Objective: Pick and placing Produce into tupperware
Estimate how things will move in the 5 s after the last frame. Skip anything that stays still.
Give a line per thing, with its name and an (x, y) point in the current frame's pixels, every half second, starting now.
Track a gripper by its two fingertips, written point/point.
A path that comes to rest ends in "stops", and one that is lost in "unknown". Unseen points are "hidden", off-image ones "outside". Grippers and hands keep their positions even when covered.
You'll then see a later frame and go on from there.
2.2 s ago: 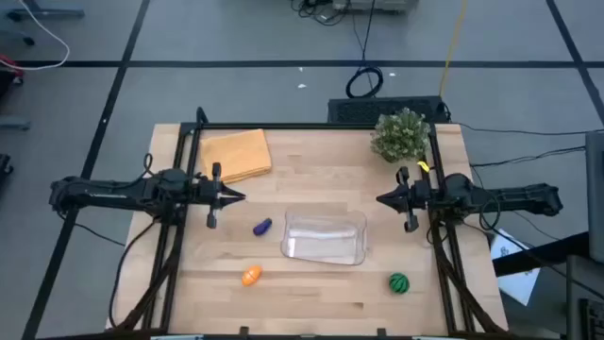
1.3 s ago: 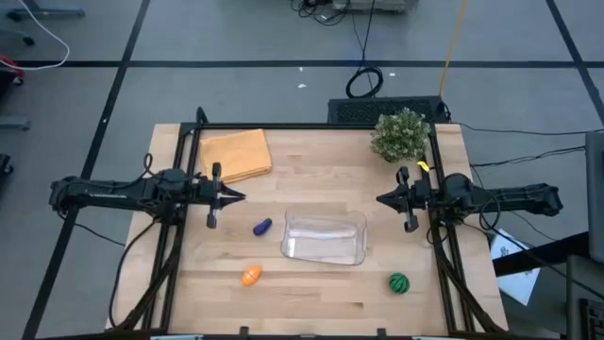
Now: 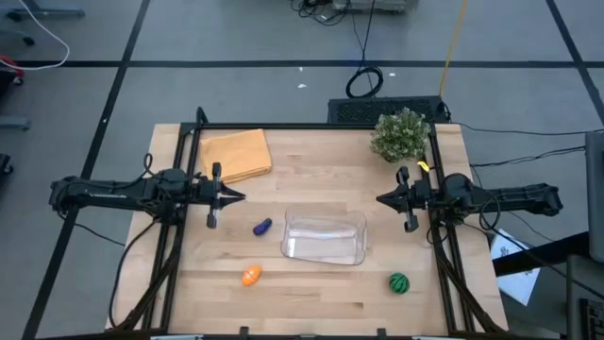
robot's left gripper: (246, 196)/(246, 198) (246, 196)/(246, 198) (246, 196)/(246, 198) (246, 196)/(246, 198) (245, 192)/(245, 194) (245, 192)/(245, 194) (245, 191)/(245, 193) (245, 192)/(245, 194) (247, 202)/(247, 204) (248, 199)/(248, 202) (260, 200)/(259, 202)

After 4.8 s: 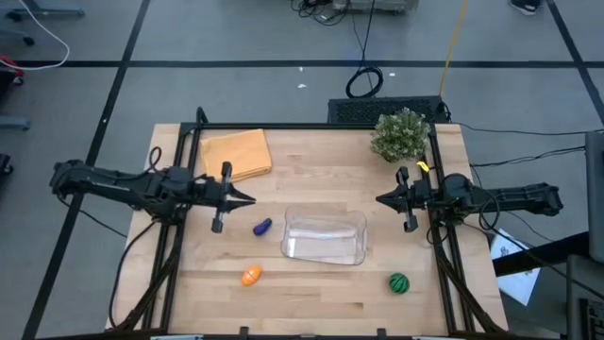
robot's left gripper: (256, 200)/(256, 202) (262, 185)/(262, 187) (272, 176)/(272, 178) (276, 168)/(276, 170) (266, 173)/(266, 176) (257, 183)/(257, 185) (250, 184)/(251, 186) (255, 193)/(255, 194) (255, 193)/(255, 195) (256, 197)/(256, 199) (259, 202)/(260, 207)

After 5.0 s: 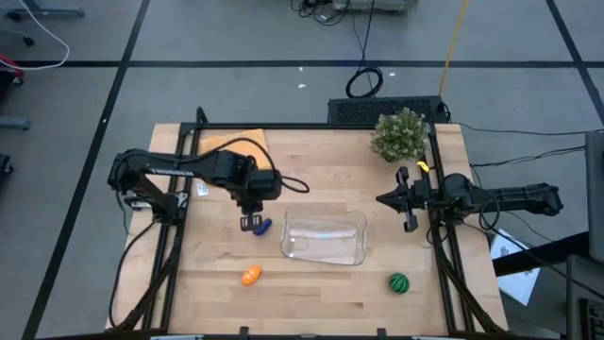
robot's left gripper: (259, 203)/(260, 207) (258, 197)/(260, 214) (255, 208)/(257, 223) (258, 211)/(261, 226) (256, 210)/(262, 224) (258, 215)/(264, 228) (262, 217)/(268, 230) (261, 218)/(267, 233) (261, 219)/(267, 234) (262, 220)/(267, 235) (260, 223)/(263, 229)

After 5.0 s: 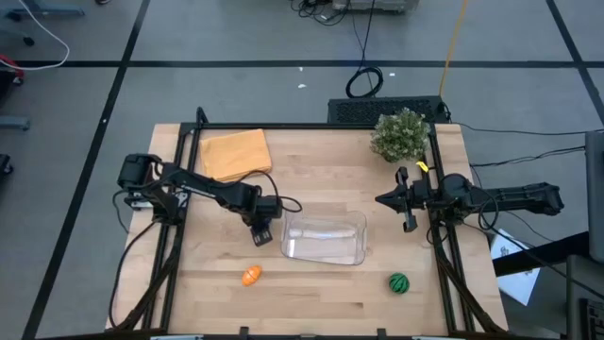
purple toy eggplant: hidden hidden hidden hidden hidden hidden (243, 184) (254, 188) (264, 192) (270, 195) hidden
robot's left gripper: (260, 223)/(263, 229) (260, 222)/(262, 230) (258, 216)/(260, 223) (262, 210)/(264, 218) (256, 207)/(258, 215) (245, 197)/(247, 205) (239, 185)/(241, 193) (244, 187)/(246, 196) (256, 194)/(258, 202) (270, 194)/(271, 202) (280, 195)/(281, 204)

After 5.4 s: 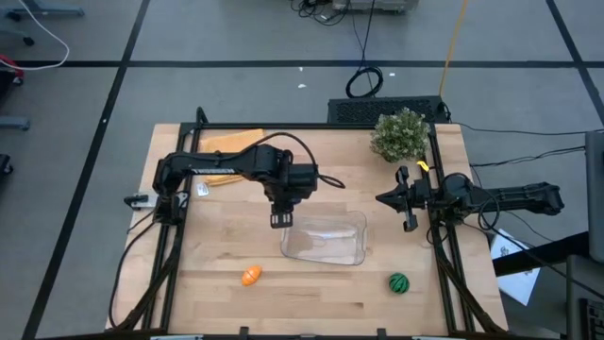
robot's left gripper: (287, 199)/(287, 208) (294, 201)/(294, 210) (305, 204)/(304, 213) (307, 207)/(306, 216) (309, 209)/(308, 217) (315, 220)/(313, 229) (314, 223)/(310, 230) (315, 223)/(311, 230) (322, 230)/(319, 237) (322, 227)/(320, 235) (319, 224)/(318, 231)

